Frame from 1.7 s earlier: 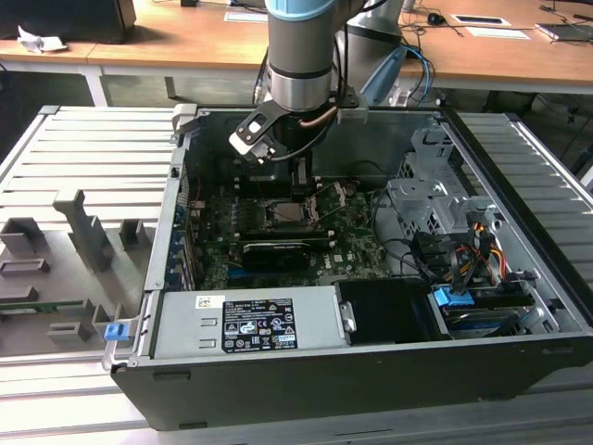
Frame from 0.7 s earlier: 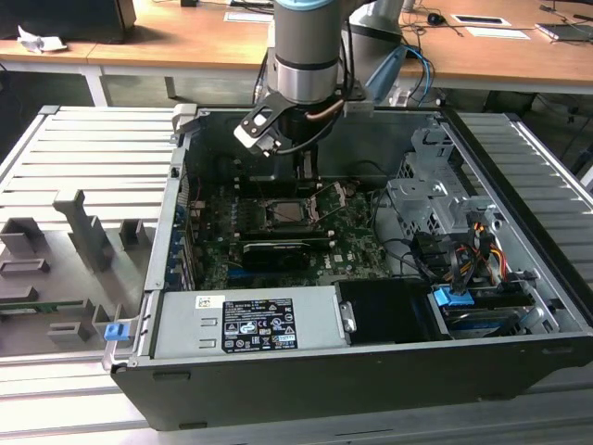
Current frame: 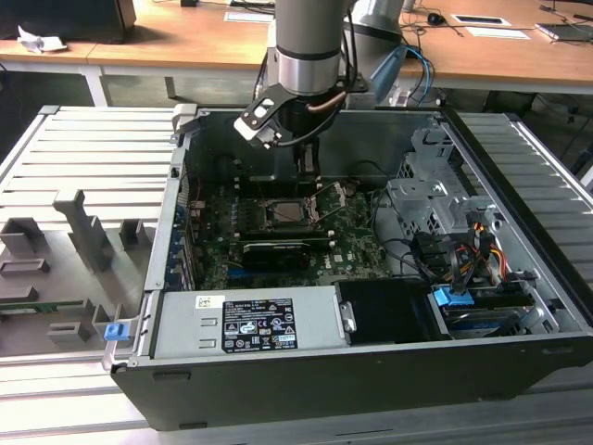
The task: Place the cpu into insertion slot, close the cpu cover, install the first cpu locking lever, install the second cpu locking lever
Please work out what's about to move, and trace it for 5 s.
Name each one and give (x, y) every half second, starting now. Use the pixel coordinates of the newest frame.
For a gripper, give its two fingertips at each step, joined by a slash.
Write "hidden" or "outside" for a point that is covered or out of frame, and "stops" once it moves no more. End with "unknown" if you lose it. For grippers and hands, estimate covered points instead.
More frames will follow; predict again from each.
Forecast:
gripper: (303, 194)/(303, 194) (305, 192)/(305, 192) (309, 192)/(309, 192) (311, 189)/(311, 189) (313, 189)/(313, 189) (315, 189)/(315, 189) (316, 189)/(316, 189) (318, 189)/(318, 189) (319, 189)/(319, 189) (322, 189)/(322, 189) (328, 190)/(328, 190)

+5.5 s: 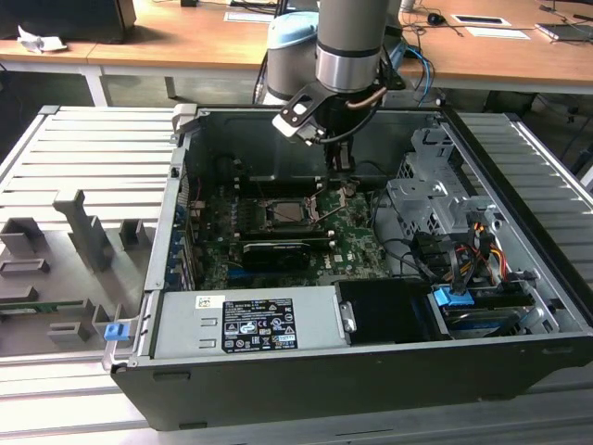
gripper: (332, 191)/(332, 191) (334, 192)/(334, 191) (337, 192)/(337, 191) (340, 192)/(339, 191) (342, 192)/(342, 191) (343, 192)/(343, 191) (346, 192)/(345, 192) (352, 192)/(352, 192) (355, 196)/(355, 196) (353, 197)/(353, 197) (350, 197)/(350, 197)

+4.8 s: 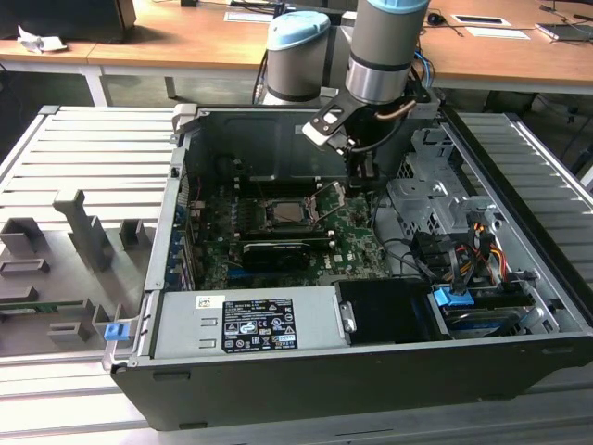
metal cpu socket cover: (327, 202) (326, 202) (326, 201) (325, 200) (323, 200) (321, 199) (318, 198) (315, 197) (312, 197) (309, 197) (305, 197)
gripper: (351, 197)/(351, 197) (350, 197)/(350, 197) (350, 197)/(350, 197) (348, 197)/(347, 197) (344, 197)/(344, 197) (340, 197)/(340, 197) (335, 198)/(335, 197) (330, 198)/(330, 198) (326, 198)/(326, 198) (321, 198)/(321, 198) (315, 199)/(315, 199)

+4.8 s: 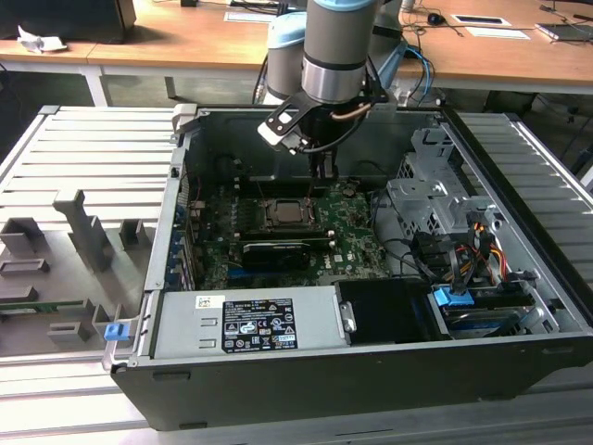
metal cpu socket cover: (307, 197) (303, 197) (300, 198) (296, 199) (295, 201) (294, 202) (292, 204) (290, 208) (289, 210) stops
gripper: (317, 199)/(317, 198) (313, 200)/(313, 199) (305, 205)/(305, 204) (301, 207)/(301, 207) (298, 208)/(298, 208) (296, 209)/(296, 208) (293, 210)/(293, 210) (285, 214)/(285, 214) (280, 215)/(280, 215) stops

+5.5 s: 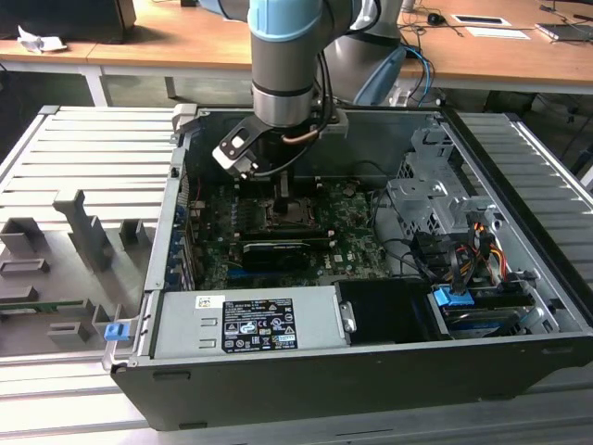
gripper: (279, 214)/(279, 214) (286, 214)/(286, 214) (290, 214)/(290, 214) (290, 214)/(290, 214) (290, 213)/(290, 213) (290, 213)/(290, 212) (290, 207)/(290, 206) (291, 193)/(291, 193) stops

